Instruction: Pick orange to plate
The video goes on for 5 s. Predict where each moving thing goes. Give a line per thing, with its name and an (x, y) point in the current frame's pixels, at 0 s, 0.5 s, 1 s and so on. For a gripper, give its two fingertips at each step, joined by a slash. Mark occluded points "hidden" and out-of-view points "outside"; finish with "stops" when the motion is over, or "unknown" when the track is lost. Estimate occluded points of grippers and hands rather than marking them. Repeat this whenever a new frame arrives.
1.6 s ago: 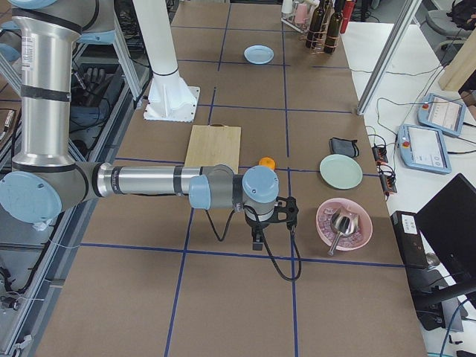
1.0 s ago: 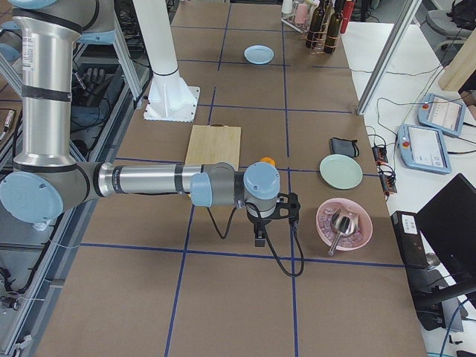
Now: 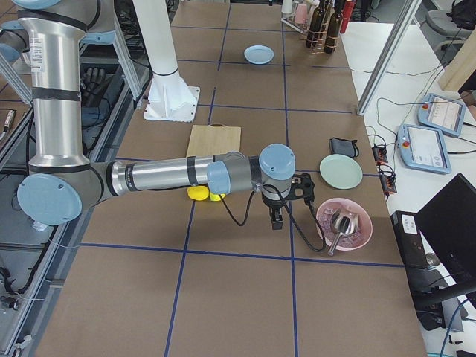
light blue plate: (259, 54) (259, 54) (259, 54) (259, 54) (259, 54) (259, 54) (258, 54) (258, 54) (260, 52) (265, 49) (268, 67)
robot's left gripper: (273, 1)/(269, 6) (272, 13)/(269, 18) (269, 26)/(268, 32) (262, 39)/(262, 44) (258, 44)/(258, 49) (256, 46)/(257, 51) (256, 48)/(256, 51) (255, 49)/(255, 50) (255, 46)/(255, 46) (266, 42)/(266, 42) (272, 59)/(272, 59)
robot's right gripper: (272, 198)/(275, 224) (274, 195)/(277, 220) (276, 189)/(279, 214) (277, 187)/(280, 211) (277, 187)/(280, 211) (278, 184)/(280, 208) (278, 183)/(280, 207) (278, 183)/(281, 206) (278, 181)/(281, 204) (278, 177)/(281, 201) (277, 173)/(280, 197)

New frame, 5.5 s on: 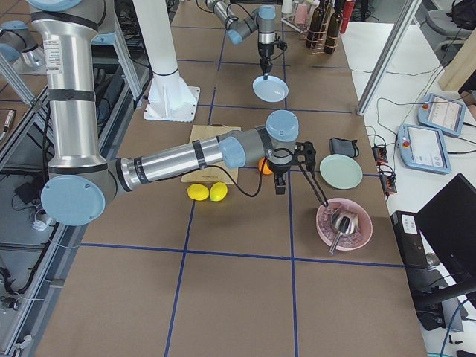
light blue plate: (271, 89) (269, 95) (268, 101) (267, 106) stops
orange: (266, 166) (266, 166) (266, 166) (266, 166) (266, 166) (266, 166) (266, 166) (266, 166) (268, 157) (271, 135) (270, 123)
robot's left gripper: (260, 90)/(261, 90) (261, 93)/(261, 93) (267, 80)/(271, 83) (273, 58)/(276, 64) (277, 45)/(278, 52) (278, 43)/(279, 50) (278, 43)/(279, 50) (278, 42)/(279, 49) (279, 42)/(280, 49) (283, 30)/(283, 38) (281, 23)/(279, 32)
robot's right gripper: (276, 166)/(278, 189) (275, 164)/(277, 186) (274, 153)/(275, 173) (268, 150)/(269, 167) (268, 153)/(270, 168) (268, 155)/(270, 170) (268, 159)/(270, 174) (267, 159)/(269, 173) (267, 157)/(269, 168) (272, 128)/(275, 139) (271, 106)/(273, 117)

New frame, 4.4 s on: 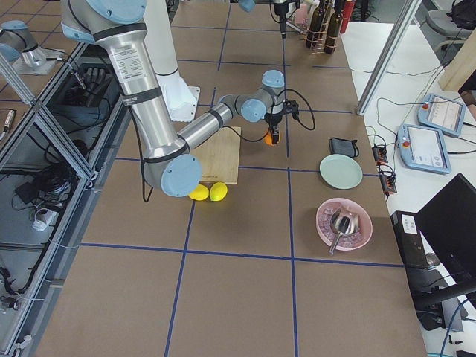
orange: (271, 138) (270, 126) (269, 113) (268, 103) stops
robot's left gripper: (283, 33)/(283, 40) (281, 25)/(280, 33) (285, 9)/(283, 18) (285, 5)/(284, 13) (285, 5)/(284, 13) (285, 5)/(283, 14) (284, 5)/(282, 14) outside/(280, 4) outside outside outside
robot's right gripper: (271, 134)/(274, 146) (271, 110)/(273, 120) (271, 99)/(272, 108) (268, 101)/(270, 110) (267, 101)/(269, 110) (270, 93)/(271, 105) (280, 89)/(282, 102) (282, 105)/(286, 119) (287, 137)/(293, 155) (281, 178)/(287, 200) (271, 215)/(274, 240)

